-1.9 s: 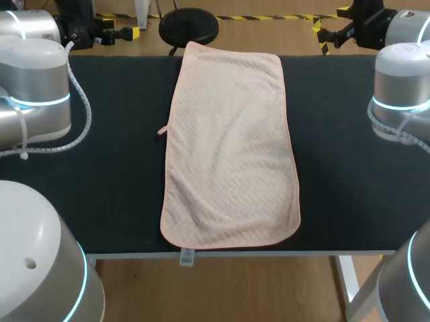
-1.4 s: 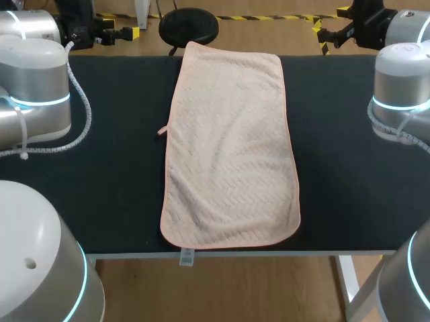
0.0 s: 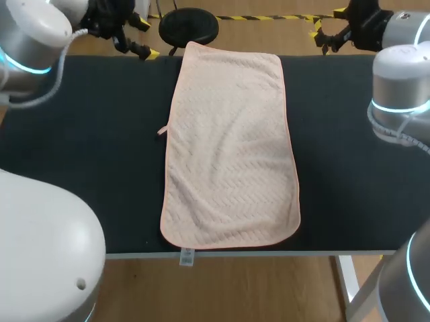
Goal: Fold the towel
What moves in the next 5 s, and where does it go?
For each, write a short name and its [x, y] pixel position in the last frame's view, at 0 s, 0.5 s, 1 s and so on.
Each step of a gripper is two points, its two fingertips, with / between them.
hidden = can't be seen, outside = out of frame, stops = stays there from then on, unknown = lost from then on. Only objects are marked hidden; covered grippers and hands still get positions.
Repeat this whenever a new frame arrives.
robot's left gripper: [151, 29]/[158, 53] [155, 38]/[155, 61] [156, 37]/[156, 60] [165, 46]/[160, 69] [180, 64]/[172, 85] [189, 81]/[185, 99] [189, 96]/[185, 113] [192, 104]/[186, 123] [194, 106]/[188, 124] [189, 104]/[184, 124] [185, 119]/[182, 138]
robot's right gripper: [309, 35]/[330, 15] [299, 42]/[313, 14] [300, 41]/[306, 11] [290, 60]/[292, 33] [286, 76]/[288, 50] [283, 100]/[284, 76] [280, 111]/[280, 89] [280, 122]/[279, 99] [280, 121]/[276, 99] [280, 125]/[278, 103] [278, 132]/[277, 112]

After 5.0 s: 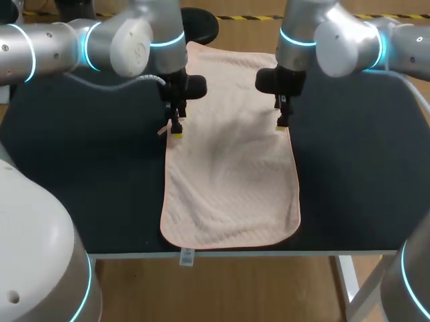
pink towel: [230, 149] [230, 149] [229, 149] [229, 148] [229, 148] [229, 149] [230, 149] [230, 149] [229, 150] [229, 147] [232, 137]
robot's left gripper: [185, 119]/[182, 138] [184, 119]/[181, 138] [188, 123]/[185, 137] [187, 131]/[186, 131] [185, 127]/[184, 132] [183, 123]/[180, 141] [185, 128]/[183, 135] [184, 130]/[184, 130] [184, 131]/[184, 131] [186, 123]/[186, 123] [185, 99]/[185, 99]
robot's right gripper: [278, 132]/[277, 112] [279, 136]/[277, 117] [279, 133]/[278, 121] [279, 129]/[279, 128] [278, 129]/[278, 129] [278, 130]/[277, 129] [278, 135]/[276, 125] [279, 141]/[276, 122] [277, 136]/[275, 126] [276, 127]/[276, 126] [279, 99]/[279, 98]

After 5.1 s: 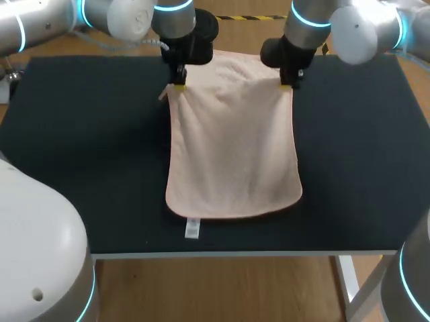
pink towel: [232, 134] [228, 90] [224, 53] [223, 50] [225, 76] [224, 97] [223, 117] [224, 120] [225, 123] stops
robot's left gripper: [184, 90]/[184, 91] [177, 35]/[177, 36] outside [174, 3]/[174, 3] [176, 51]/[176, 52] [164, 76]/[164, 76] [163, 98]/[163, 99] [177, 104]/[177, 104] [182, 96]/[182, 98] [168, 93]/[164, 107] [149, 107]/[143, 127]
robot's right gripper: [281, 91]/[281, 90] [281, 28]/[281, 27] outside outside [282, 32]/[282, 31] [284, 55]/[284, 54] [282, 88]/[282, 87] [275, 96]/[275, 95] [275, 96]/[275, 91] [279, 96]/[279, 73] [272, 105]/[272, 79]

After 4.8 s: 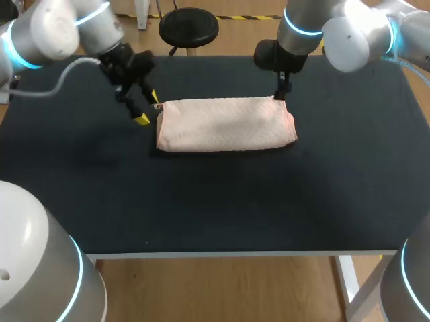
robot's left gripper: [157, 105]/[150, 123] [148, 102]/[143, 127] stops
robot's right gripper: [275, 101]/[275, 76] [273, 109]/[271, 83] [277, 108]/[275, 83] [288, 100]/[294, 78] [291, 93]/[303, 79] [290, 98]/[303, 95] [290, 105]/[301, 113] [285, 110]/[298, 122] [279, 116]/[292, 128] [269, 116]/[282, 129] [260, 117]/[270, 127]

